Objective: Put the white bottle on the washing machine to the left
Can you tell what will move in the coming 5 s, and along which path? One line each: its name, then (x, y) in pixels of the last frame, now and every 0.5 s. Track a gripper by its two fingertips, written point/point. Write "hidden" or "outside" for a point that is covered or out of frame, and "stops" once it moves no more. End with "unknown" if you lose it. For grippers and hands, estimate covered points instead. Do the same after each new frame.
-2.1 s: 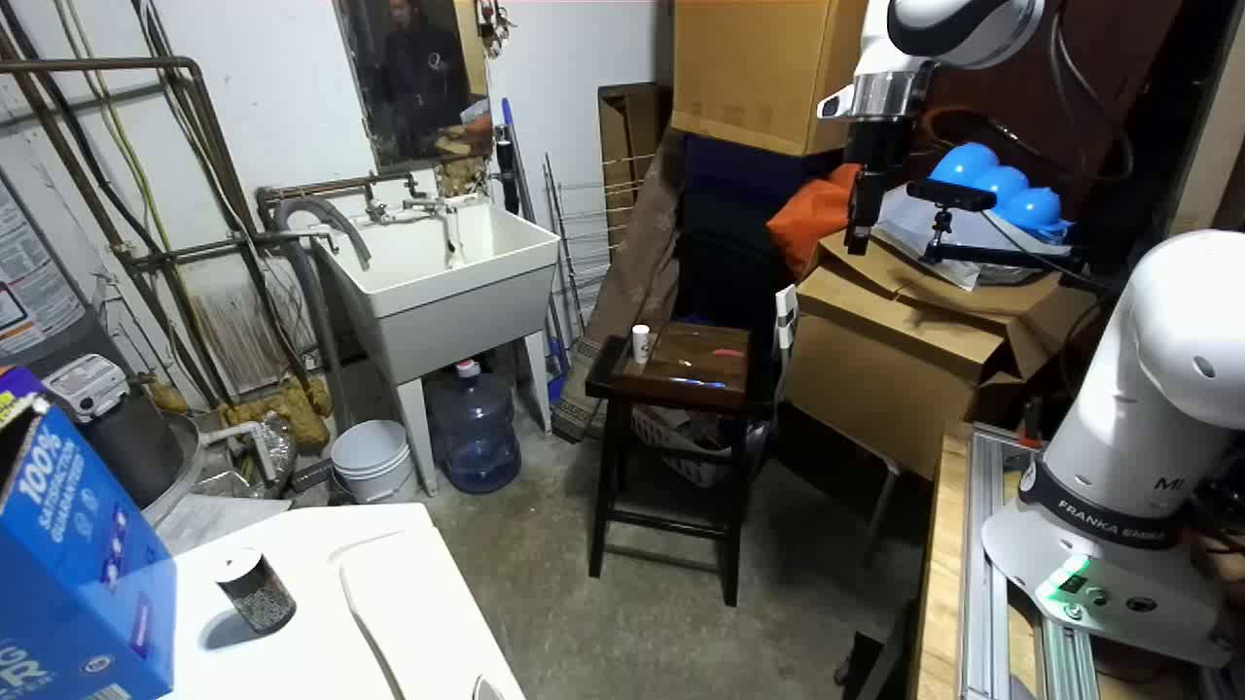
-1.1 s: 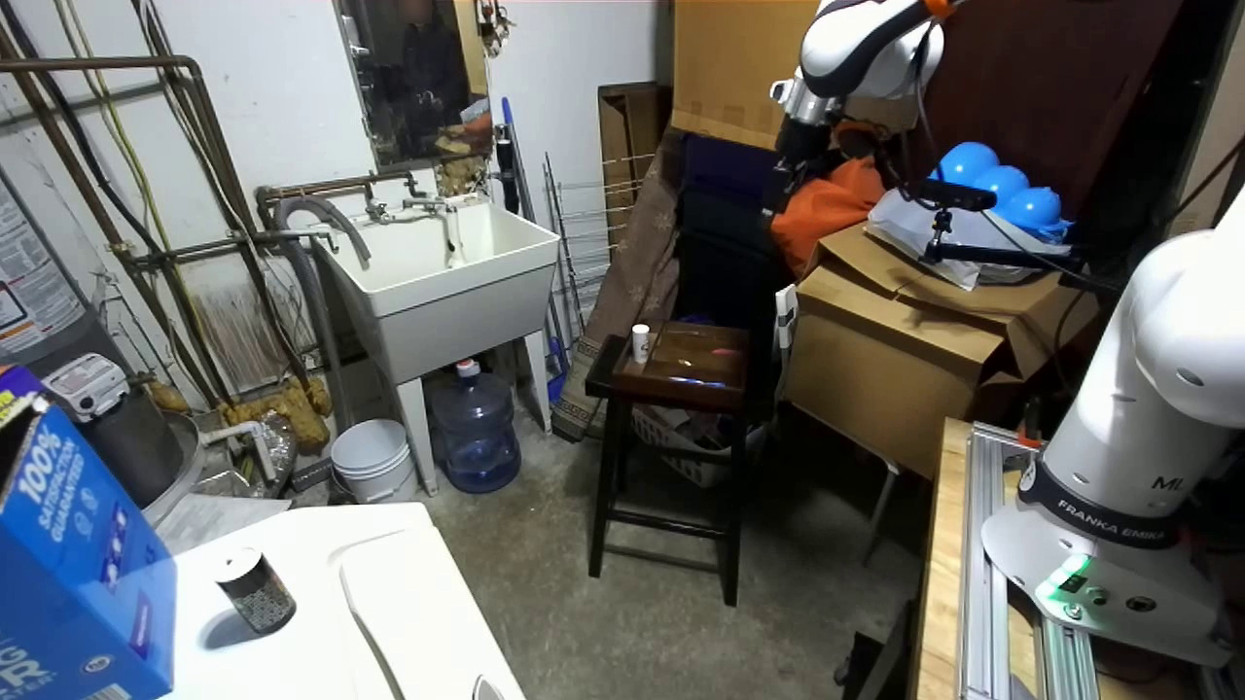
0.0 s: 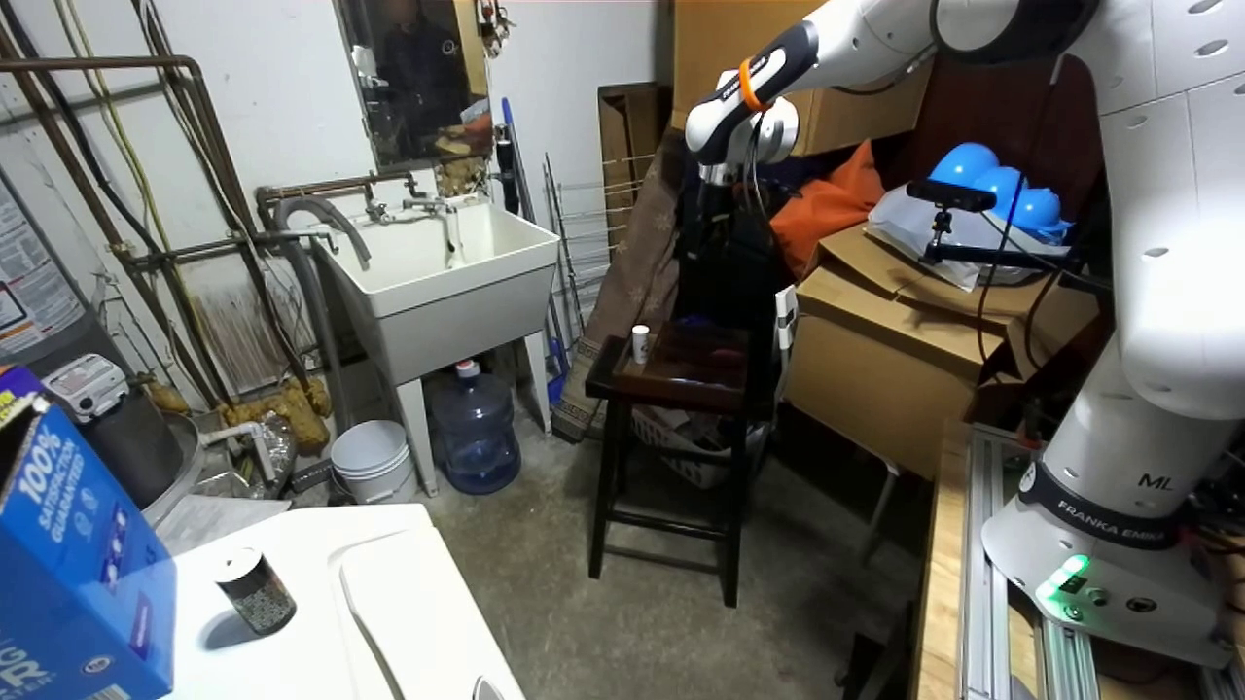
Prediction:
gripper: (718, 257)/(694, 268) (715, 264)/(692, 278) (684, 289)/(665, 304) (681, 293)/(662, 308) (681, 308)/(667, 327) (674, 303)/(660, 321) (665, 303)/(651, 321) (654, 314)/(640, 332) (653, 323)/(639, 341) (653, 323)/(638, 341) (640, 326)/(631, 334)

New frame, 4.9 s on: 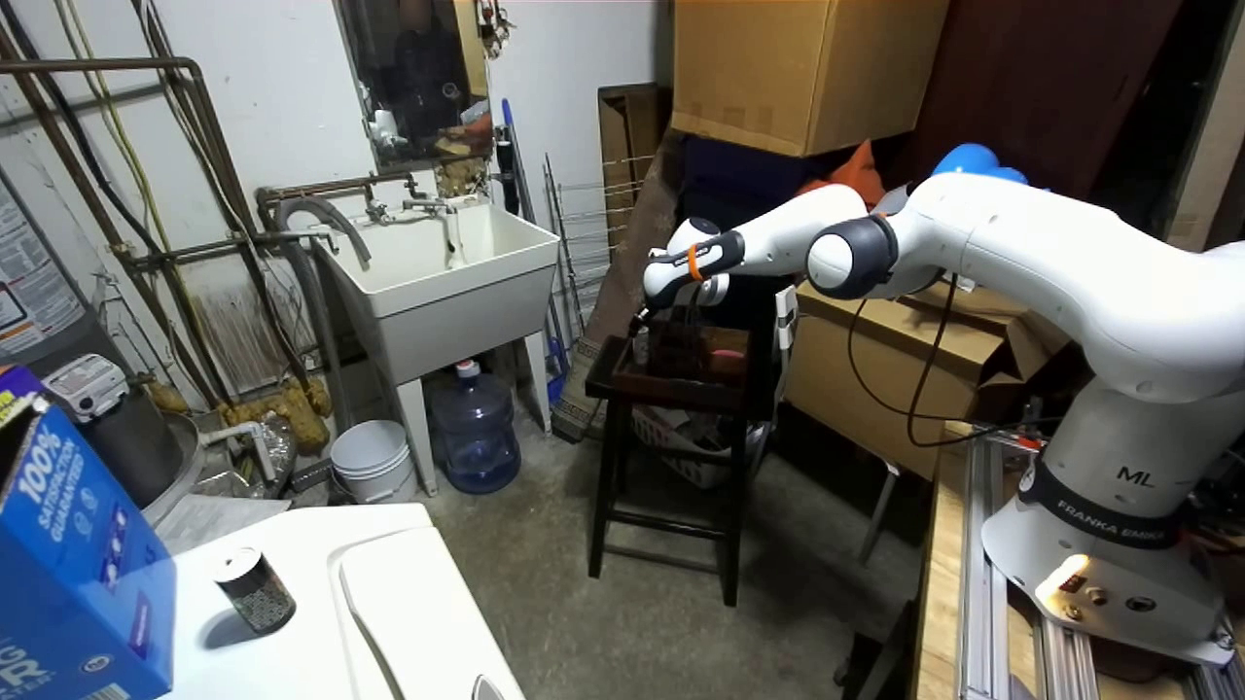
white bottle: (640, 344) (638, 343) (636, 321) (600, 288) (533, 292) (516, 323) (519, 323) (451, 329) (394, 352) (378, 369) (372, 354)
gripper: (643, 324)/(632, 334) (637, 327)/(629, 334) (636, 303)/(629, 311) (596, 268)/(593, 277) (524, 270)/(526, 281) (504, 299)/(511, 311) (508, 301)/(515, 312) (440, 308)/(453, 322) (370, 327)/(389, 345) (359, 351)/(379, 372) (364, 324)/(382, 348)

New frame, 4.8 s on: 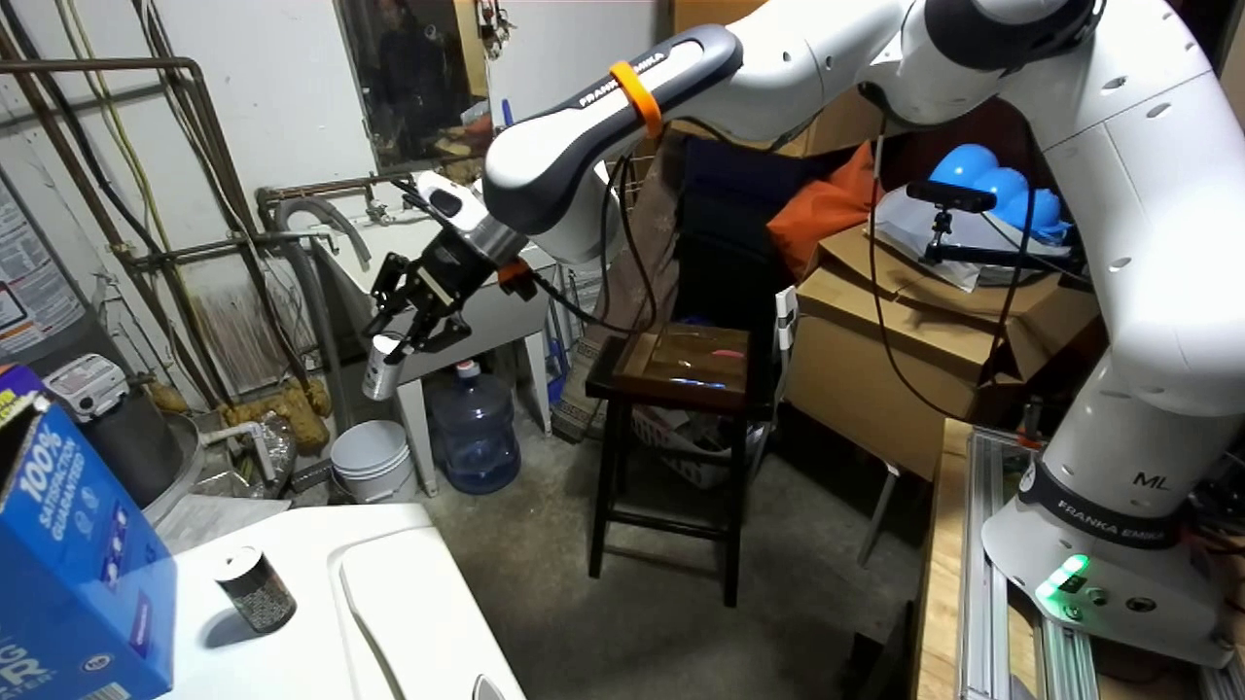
white bottle: (383, 367) (356, 333) (279, 392) (175, 456) (75, 530) (103, 604) (105, 609) hidden hidden hidden hidden
gripper: (370, 340)/(389, 363) (340, 298)/(355, 324) (270, 361)/(292, 392) (135, 405)/(167, 445) (41, 485)/(90, 522) (43, 571)/(104, 599) (24, 605)/(88, 633) outside outside outside outside

